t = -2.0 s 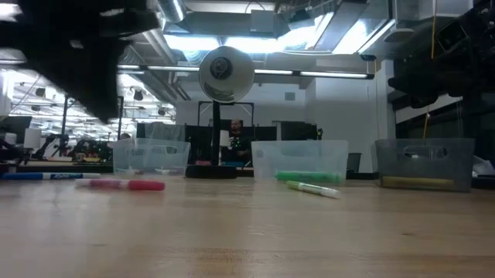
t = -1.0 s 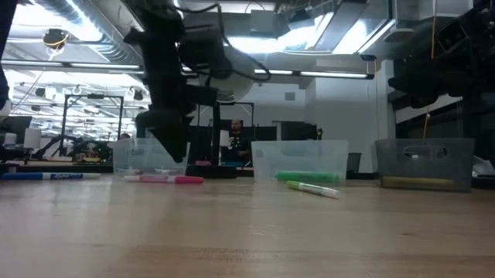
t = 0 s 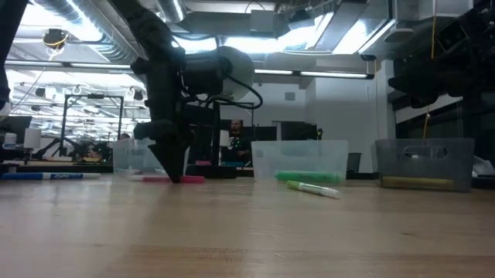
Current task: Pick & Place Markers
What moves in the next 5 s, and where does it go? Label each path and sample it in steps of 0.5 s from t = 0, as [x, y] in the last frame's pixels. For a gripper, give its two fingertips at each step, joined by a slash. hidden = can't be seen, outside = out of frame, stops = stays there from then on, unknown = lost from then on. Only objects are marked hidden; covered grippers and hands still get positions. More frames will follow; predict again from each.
pink marker: [168, 179] [160, 175] [158, 147] [176, 95] [196, 48] [199, 37] [197, 35] [193, 44] [175, 64] [157, 87] [153, 103]
robot's left gripper: [176, 187]/[174, 188] [166, 188]/[165, 188] [169, 153]/[168, 153] [195, 83]/[195, 82] [209, 35]/[209, 34] [223, 18]/[224, 16] [209, 17]/[211, 17] [200, 38]/[202, 38] [183, 54]/[185, 55] [164, 83]/[166, 84] [162, 102]/[163, 103]

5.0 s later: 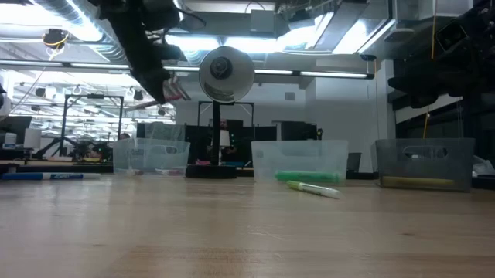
pink marker: [153, 103] [148, 117] [144, 129] [149, 146] [157, 171] stops
robot's left gripper: [162, 102]/[163, 103] [154, 118]/[153, 119] [150, 131]/[147, 133] [150, 131]/[146, 133] [148, 131]/[145, 133] [148, 115]/[147, 116] [132, 90]/[132, 90] [85, 95]/[86, 92] [42, 130]/[44, 129] [49, 144]/[53, 146] [48, 159]/[50, 164]

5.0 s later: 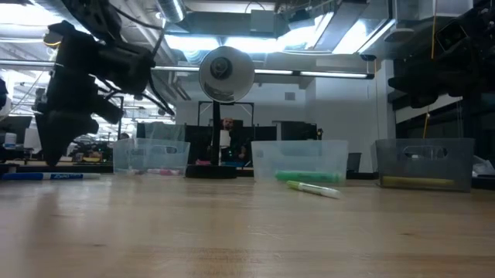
blue Expo marker: [50, 176] [50, 176] [50, 176] [58, 176] [69, 172] [93, 154] [117, 136] [152, 109] [173, 86] [179, 74] [171, 85]
robot's left gripper: [48, 159]/[50, 164] [55, 162]/[58, 167] [34, 179]/[37, 183] [52, 178]/[52, 179] [56, 177]/[57, 178] [71, 171]/[72, 171] [109, 143]/[111, 143] [145, 117]/[146, 116] [171, 92]/[172, 90] [178, 82]/[180, 81] [170, 92]/[171, 92]

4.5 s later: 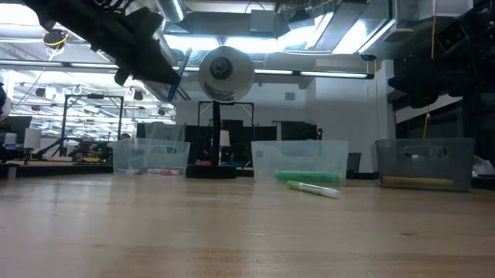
blue Expo marker: [179, 74] [171, 85] [162, 96] [154, 105] [150, 108] [149, 116] [142, 133] [147, 160] [148, 171] stops
robot's left gripper: [178, 82]/[180, 81] [170, 92]/[171, 92] [158, 103]/[159, 104] [150, 109]/[150, 110] [143, 112]/[143, 114] [148, 117]/[147, 118] [138, 129]/[137, 130] [137, 129]/[134, 133] [144, 125]/[143, 129] [151, 108]/[151, 111] [180, 79]/[180, 81]

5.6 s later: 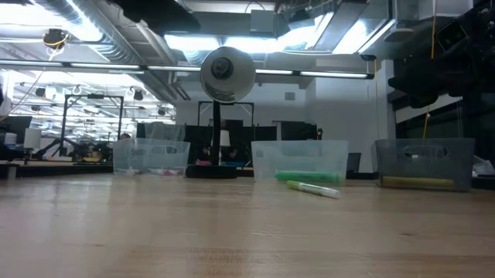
yellow Sharpie highlighter: hidden hidden hidden hidden hidden hidden hidden hidden [217, 211] [247, 134] [278, 56]
robot's left gripper: [200, 29]/[198, 26] outside outside outside outside outside outside outside [152, 211]/[138, 225] [228, 97]/[230, 97] [251, 29]/[254, 27]

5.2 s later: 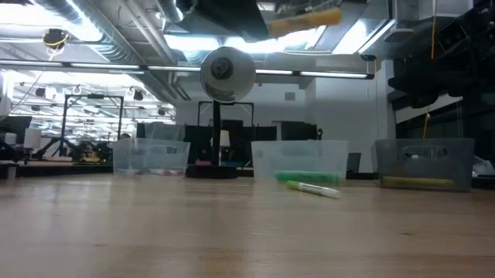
yellow Sharpie highlighter: [291, 25] [291, 17] [285, 13] [287, 21] [297, 32] [301, 53] [307, 68] [310, 75] [309, 79] [306, 84] [304, 88]
robot's left gripper: [256, 39]/[261, 37] [263, 38]/[267, 37] [261, 18]/[265, 16] [264, 33]/[268, 32] [278, 42]/[282, 41] [281, 60]/[286, 60] [284, 78]/[288, 78] [291, 84]/[295, 84] [288, 87]/[293, 87] [285, 91]/[290, 91] [287, 96]/[291, 96]

